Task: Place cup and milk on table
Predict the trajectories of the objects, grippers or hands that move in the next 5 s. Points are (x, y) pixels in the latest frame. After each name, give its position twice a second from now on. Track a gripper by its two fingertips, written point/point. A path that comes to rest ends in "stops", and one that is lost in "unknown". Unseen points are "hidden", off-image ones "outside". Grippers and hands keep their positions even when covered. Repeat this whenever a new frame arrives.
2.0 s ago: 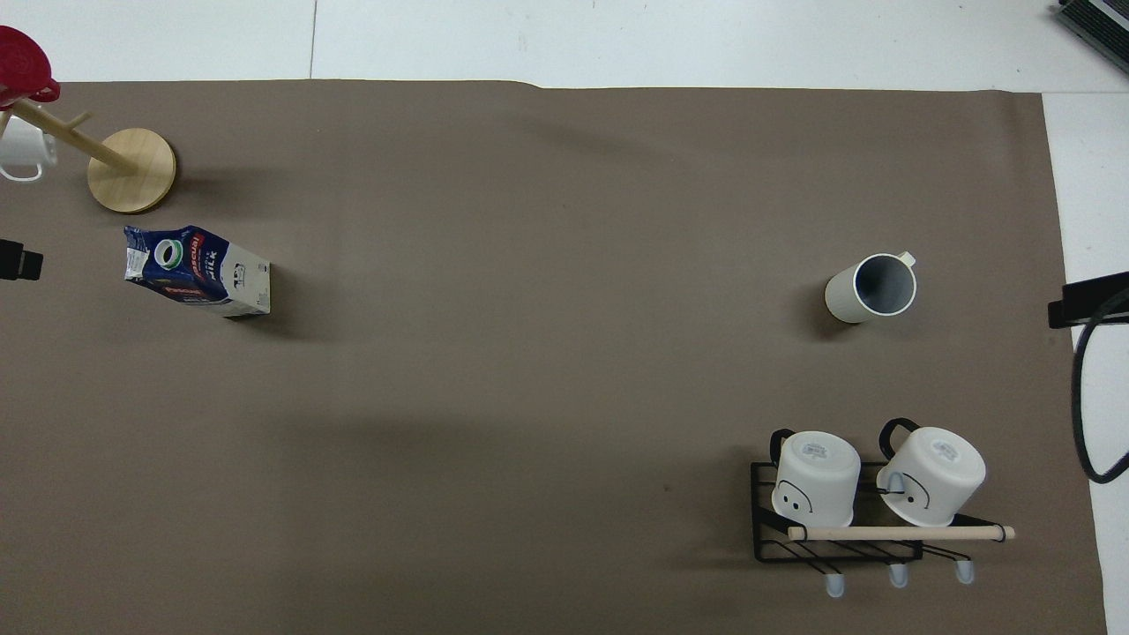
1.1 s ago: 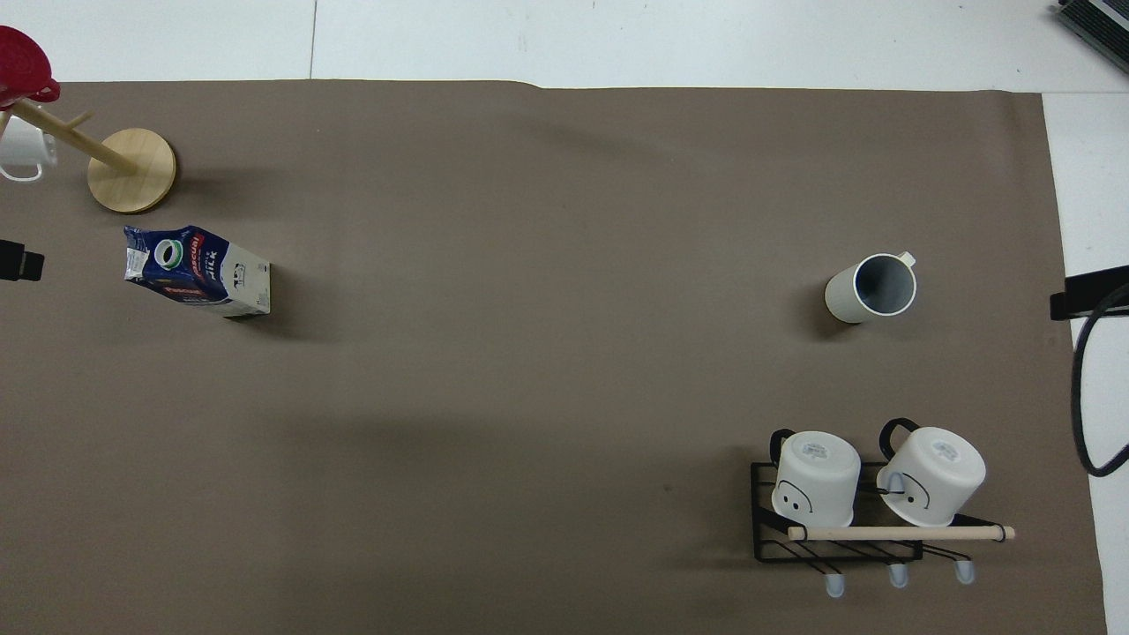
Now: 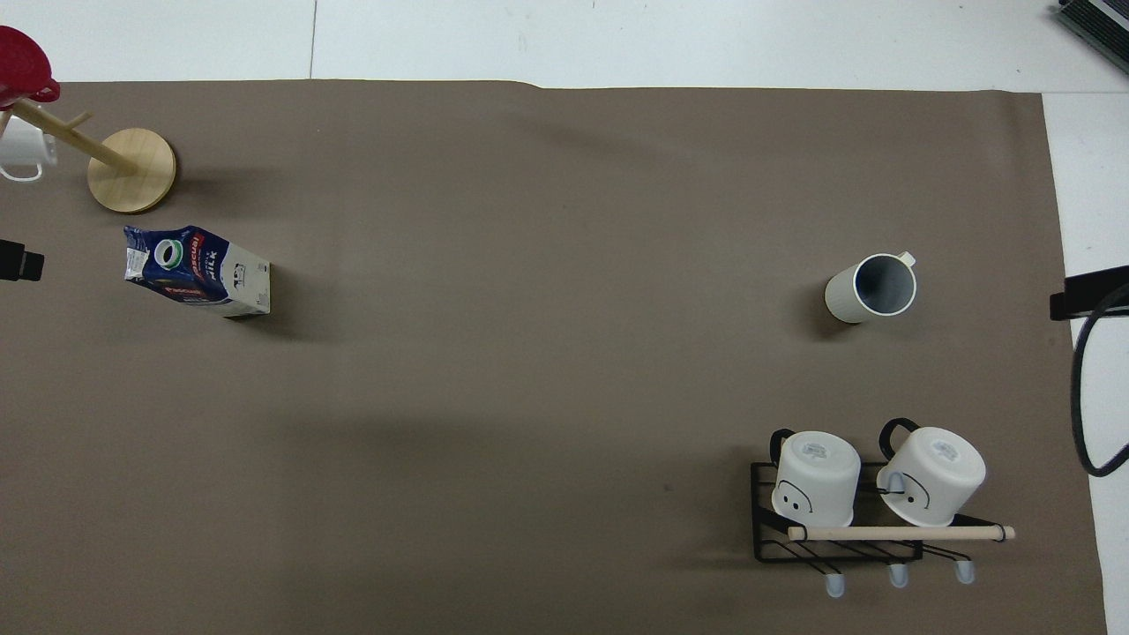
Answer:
white cup with grey interior: (871, 289) (871, 289) (871, 289) (871, 289) (871, 289) (871, 289) (871, 289) (871, 283) (865, 258) (822, 249) (766, 258)
robot's right gripper: outside/(1062, 306) outside/(1060, 307) outside/(1061, 290) (1003, 264)/(915, 260) (916, 267)/(844, 265) (886, 274)/(820, 275) (872, 276)/(813, 278) (847, 274)/(833, 274) (846, 243)/(843, 243) (812, 228)/(810, 226) (720, 251)/(717, 249)

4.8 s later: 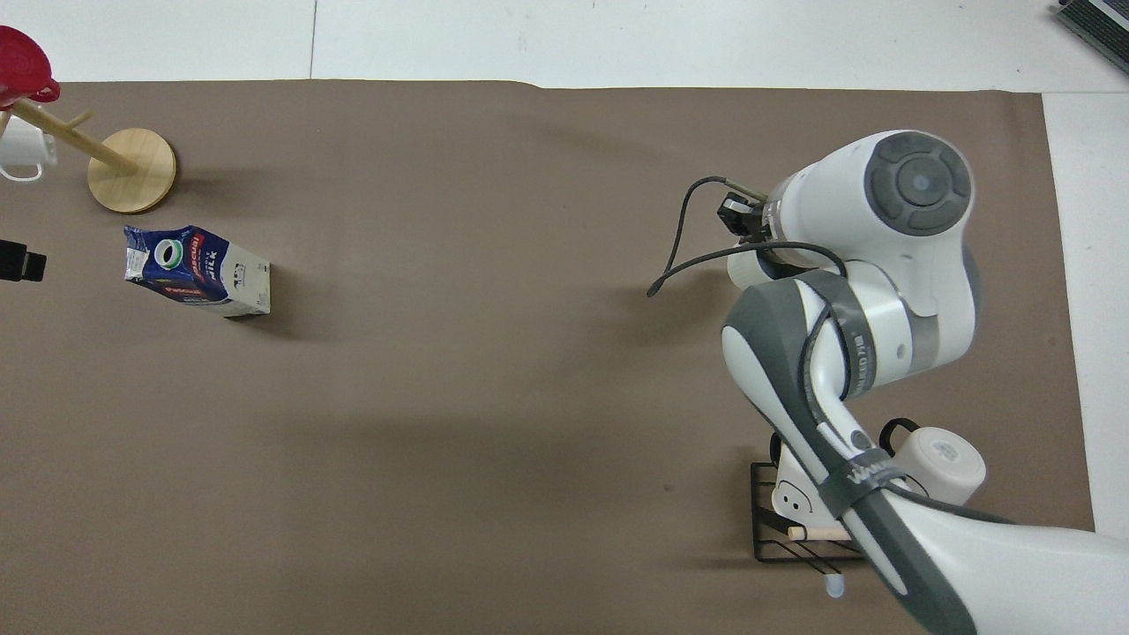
white cup with grey interior: (766, 258) hidden hidden hidden hidden hidden hidden hidden (596, 307) stops
robot's right gripper: (753, 239)/(750, 237) (672, 263)/(670, 261) (615, 279)/(613, 277) (595, 287)/(593, 285) (581, 292)/(579, 290) (579, 291)/(576, 289) (578, 291)/(576, 289) (585, 303)/(556, 281) (650, 277)/(588, 242) (783, 248)/(704, 225) (952, 257)/(862, 241)

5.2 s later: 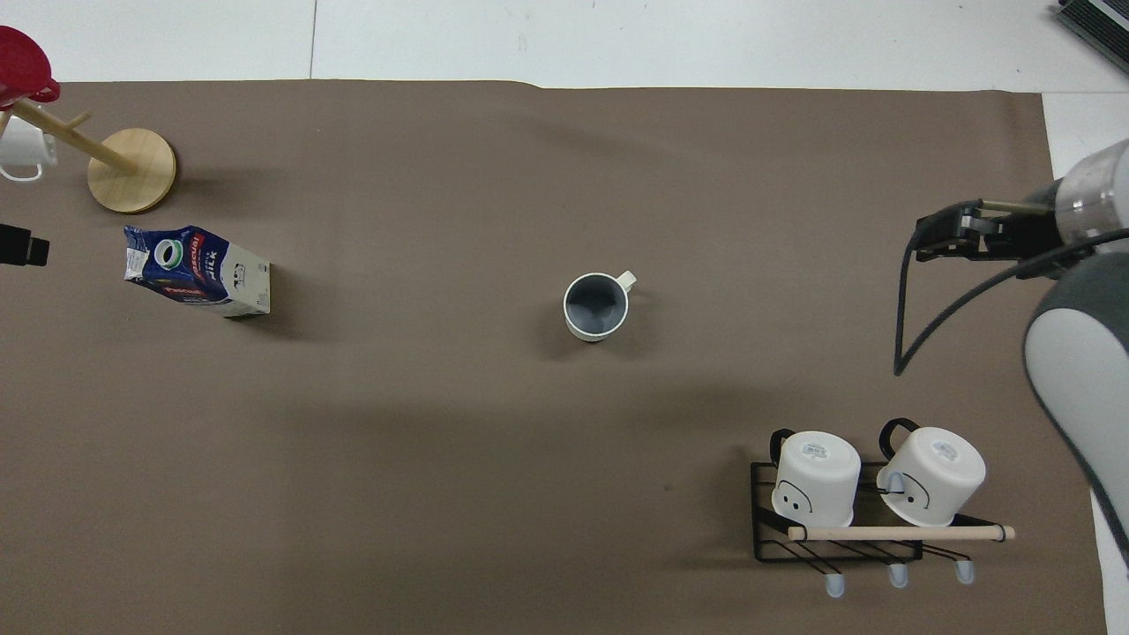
blue and white milk carton: (199, 272) (199, 272) (199, 272) (199, 272) (204, 269) (272, 271) (391, 283) (460, 292) (491, 292) (512, 291) (527, 293)
robot's left gripper: (23, 246)/outside (89, 194)/outside (151, 208)/(67, 199) (192, 241)/(115, 233) (188, 246)/(147, 243) (258, 242)/(220, 240) (396, 260)/(358, 261) (466, 277)/(429, 279) (485, 275)/(452, 277) (503, 274)/(471, 276) (523, 279)/(483, 281)
robot's right gripper: (1017, 265)/(923, 250) (1093, 263)/(998, 247) outside/(1089, 285) outside/(1059, 318) outside/(1043, 318) stops

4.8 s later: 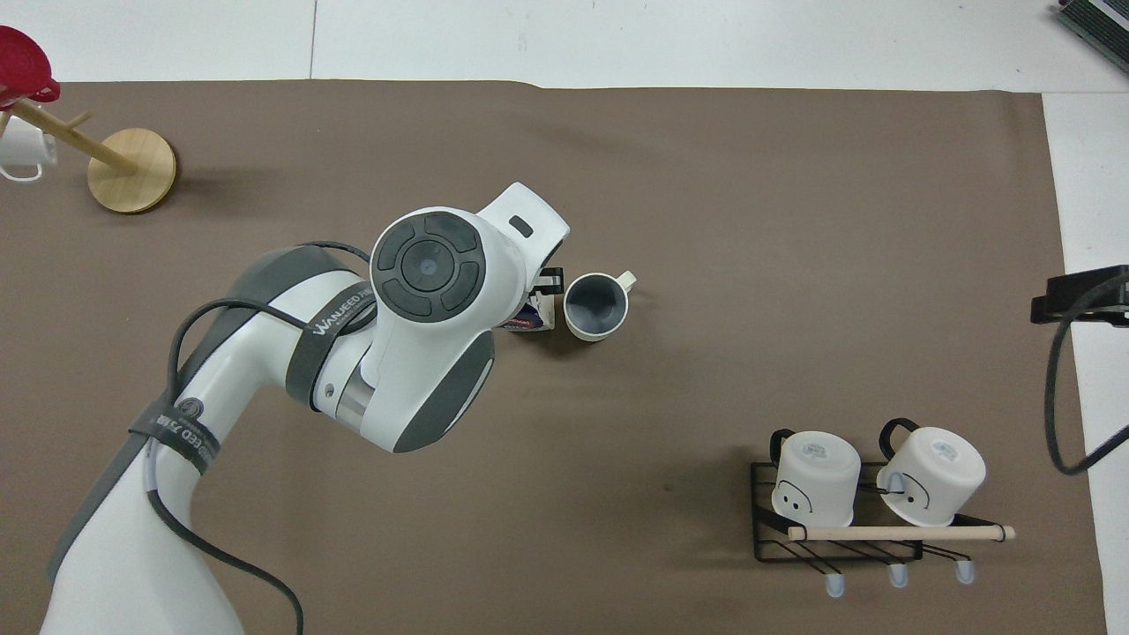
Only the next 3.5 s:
robot's left gripper: (519, 279)/(487, 281) (538, 275)/(467, 280) (513, 265)/(432, 271) (325, 266)/(230, 260) (113, 268)/(1, 255) (39, 268)/outside (22, 261)/outside (20, 265)/outside

